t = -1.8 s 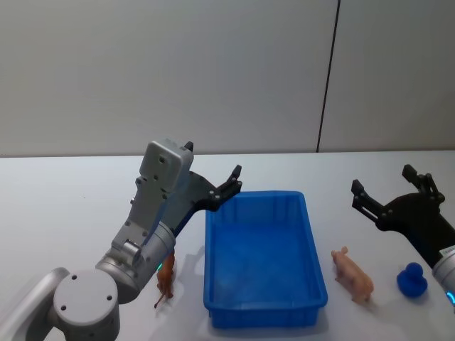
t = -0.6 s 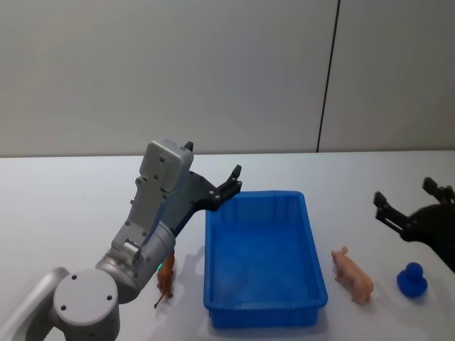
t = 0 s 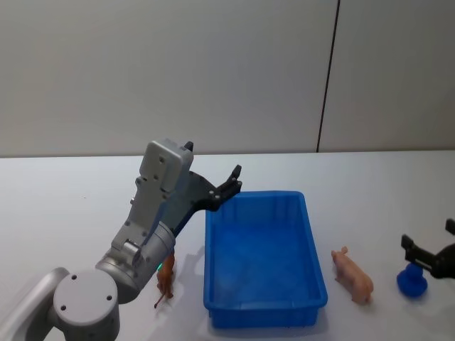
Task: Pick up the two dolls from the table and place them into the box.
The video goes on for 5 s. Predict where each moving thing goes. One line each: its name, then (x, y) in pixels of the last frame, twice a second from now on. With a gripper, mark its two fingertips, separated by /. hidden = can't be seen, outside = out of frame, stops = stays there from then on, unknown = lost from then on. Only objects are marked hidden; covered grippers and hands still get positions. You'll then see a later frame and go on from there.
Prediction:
blue rubber duck: (412, 281) (412, 281) (412, 281) (410, 279) (406, 271) (384, 235) (339, 214) (289, 229) (237, 242) (235, 231) (233, 231)
robot's right gripper: (404, 240)/(447, 225) (401, 263)/(441, 247) (393, 275)/(431, 260) (400, 279)/(422, 271) (402, 268)/(414, 263) (384, 228)/(392, 224) (337, 204)/(342, 201) (284, 225)/(290, 219) (266, 235)/(286, 216) (292, 235)/(323, 209) (332, 250)/(366, 227)

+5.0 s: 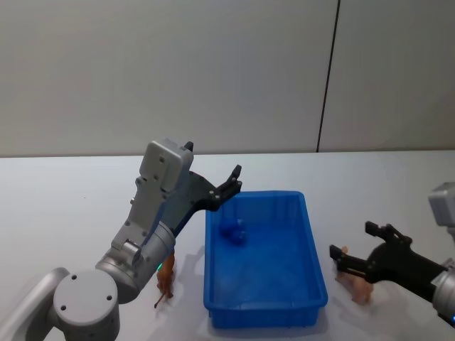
pink toy pig: (353, 276) (353, 276) (353, 276) (353, 275) (352, 268) (349, 241) (334, 223) (305, 245) (282, 264) (283, 271) (284, 276)
robot's right gripper: (332, 250)/(366, 227) (348, 271)/(382, 248) (351, 283)/(384, 261) (349, 290)/(376, 271) (354, 284)/(367, 275) (353, 258)/(365, 249) (337, 211)/(351, 202) (298, 213)/(310, 202) (276, 231)/(300, 209) (294, 232)/(326, 206) (317, 232)/(349, 207)

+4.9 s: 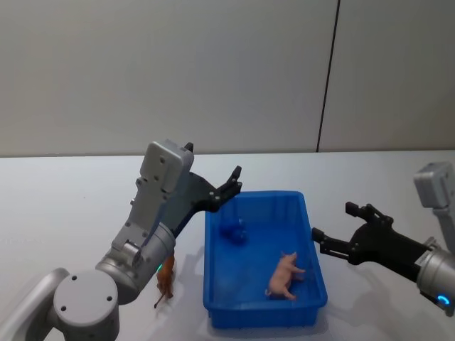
brown toy lion: (165, 265) (165, 265) (165, 265) (165, 265) (165, 265) (165, 265) (167, 261) (174, 241) (191, 196) (226, 205) (253, 238)
robot's left gripper: (191, 142)/(236, 166) (169, 164)/(215, 185) (145, 206)/(192, 225) (141, 237)/(187, 254) (142, 254)/(186, 270) (146, 259)/(186, 274) (157, 260)/(179, 268) (162, 242)/(176, 247) (180, 194)/(194, 201) (217, 175)/(233, 183) (225, 168)/(260, 189)
robot's right gripper: (314, 232)/(346, 207) (323, 232)/(356, 207) (326, 232)/(358, 207) stops

